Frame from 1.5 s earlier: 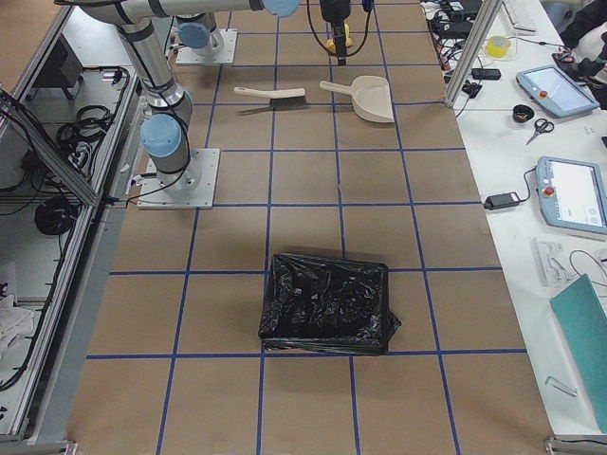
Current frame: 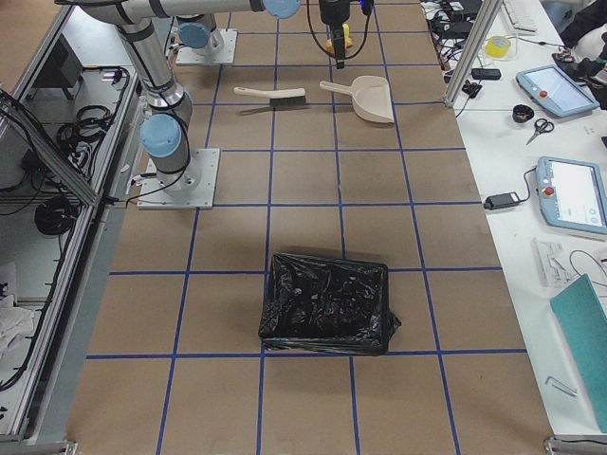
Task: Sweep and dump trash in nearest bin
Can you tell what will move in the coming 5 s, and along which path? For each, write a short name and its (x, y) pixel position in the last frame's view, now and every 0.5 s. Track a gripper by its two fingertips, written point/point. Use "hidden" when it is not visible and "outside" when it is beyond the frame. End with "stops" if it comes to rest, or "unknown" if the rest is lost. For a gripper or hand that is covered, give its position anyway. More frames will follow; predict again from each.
robot's left gripper: outside outside outside outside outside/(356, 4) (365, 21)/(366, 34) (362, 54)/(362, 66) (347, 75)/(345, 88) (339, 80)/(335, 93) (334, 84)/(331, 94) (331, 86)/(329, 95)
robot's right gripper: (339, 49)/(342, 67) (340, 49)/(344, 67) (336, 53)/(339, 71) (322, 63)/(325, 82) (298, 68)/(299, 87) (283, 71)/(285, 89) (271, 79)/(274, 95) (258, 82)/(262, 96) (251, 87)/(255, 101) (250, 90)/(253, 101) (251, 93)/(252, 99)

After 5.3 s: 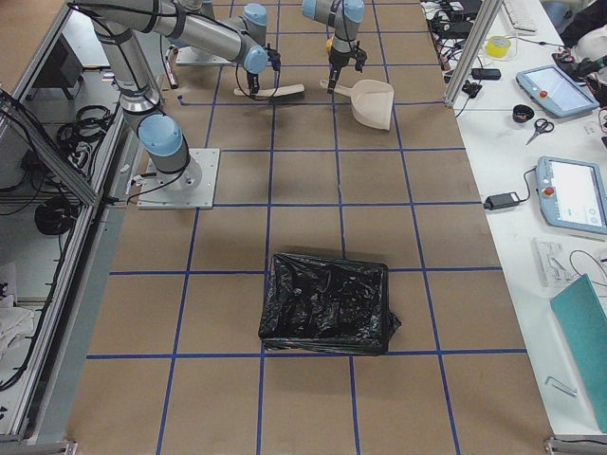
beige hand brush: (276, 93) (278, 92) (291, 85) (307, 78) (322, 71) (343, 66) (343, 64) (343, 62) (343, 59) (339, 54) (336, 49)
beige dustpan: (368, 100) (381, 89) (380, 61) (378, 31) (374, 3) (355, 1) (350, 5) (344, 8) (340, 12) (340, 14) (341, 17)
robot's left gripper: (331, 88)/(330, 93) (340, 80)/(338, 85) (361, 41)/(359, 46) (359, 0)/(356, 4) outside outside outside outside outside stops
robot's right gripper: (251, 94)/(252, 98) (253, 93)/(254, 97) (258, 91)/(259, 95) (273, 78)/(274, 83) (295, 69)/(296, 73) (316, 65)/(317, 69) (321, 59)/(322, 63) (319, 54)/(318, 58) (319, 52)/(318, 56) (316, 48)/(315, 51) (310, 42)/(308, 46)

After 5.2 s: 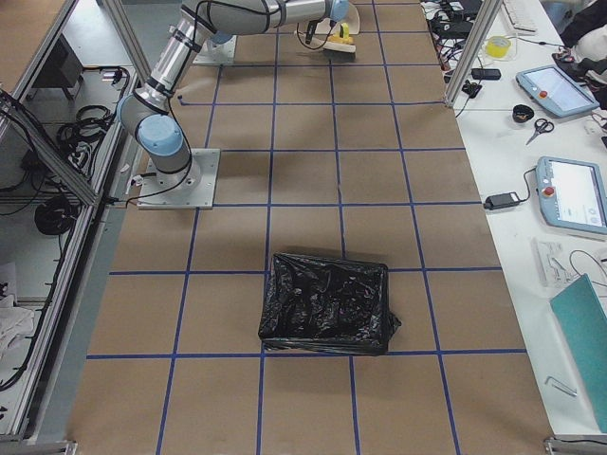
beige hand brush: (335, 47) (337, 41) (338, 35) (336, 29) (335, 21) (333, 18) (332, 16) (327, 25) (319, 44) (311, 62) (300, 74)
orange-yellow bread piece: (336, 40) (337, 33) (339, 27) (339, 23) hidden hidden hidden hidden hidden hidden hidden
yellow sponge: (345, 30) (347, 24) (349, 18) (351, 13) (349, 9) (349, 9) (350, 9) hidden hidden hidden hidden
small yellow lump: (348, 40) (350, 34) (352, 28) (352, 24) (352, 22) (352, 22) (352, 22) hidden hidden hidden hidden
robot's right gripper: (309, 40)/(308, 44) (312, 37)/(311, 40) (313, 30)/(311, 34) (310, 23)/(309, 28) (308, 12)/(306, 17) (305, 5)/(304, 10) (304, 8)/(302, 13) (306, 14)/(305, 18) (306, 31)/(305, 35) (289, 56)/(289, 60) (267, 79)/(267, 83)

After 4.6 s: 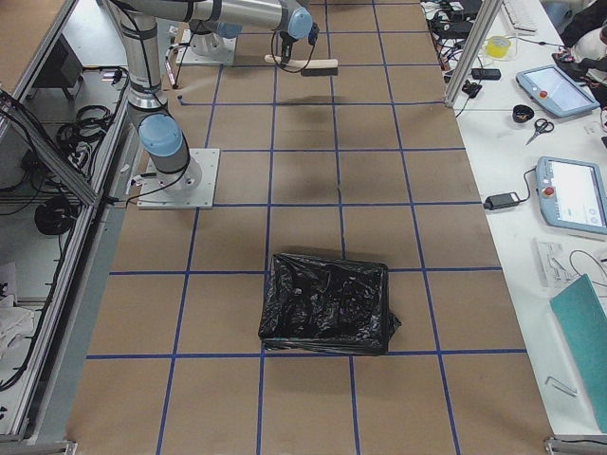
beige hand brush: (309, 66) (297, 76) (284, 86) (275, 91) (272, 93) stops
robot's right gripper: (283, 62)/(283, 66) (263, 83)/(263, 87) (251, 87)/(251, 91) (247, 87)/(247, 91) (245, 89)/(245, 93) (245, 90)/(244, 93) (244, 91)/(244, 95) (245, 91)/(245, 96) (246, 88)/(245, 98) (247, 86)/(247, 96) (254, 78)/(254, 89)

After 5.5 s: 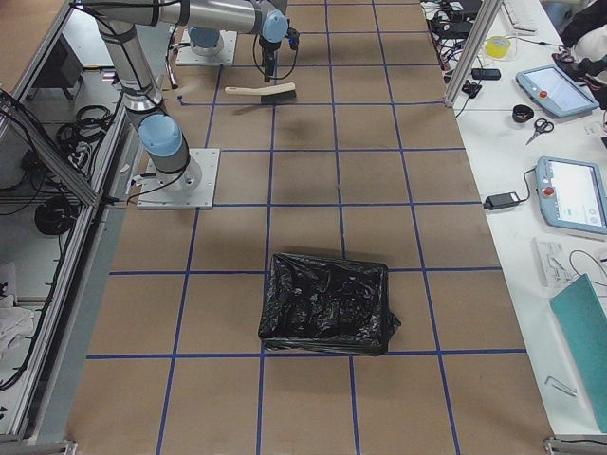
beige dustpan: hidden hidden (393, 11) (386, 31) (377, 56) (368, 82) (362, 94) (358, 100) stops
robot's left gripper: outside outside outside (343, 22)/(343, 27) (337, 50)/(336, 55) (330, 71)/(329, 76) (323, 83)/(322, 88) (322, 85)/(321, 90) (323, 79)/(322, 91) (339, 52)/(338, 65) (352, 7)/(353, 20)
robot's right gripper: (264, 68)/(266, 82) (277, 73)/(280, 88) (299, 81)/(302, 98) (316, 87)/(319, 105) (322, 79)/(325, 97) (319, 74)/(322, 91) (322, 69)/(325, 86) (323, 60)/(325, 77) (325, 56)/(326, 74) stops

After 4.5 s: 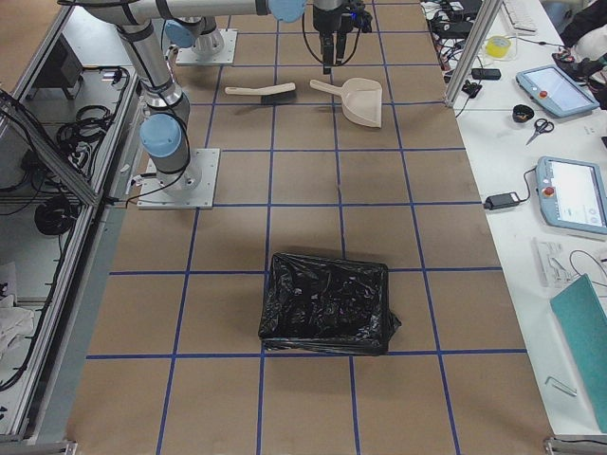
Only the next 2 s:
robot's left gripper: (337, 54)/(337, 67) (351, 9)/(352, 22) outside outside outside

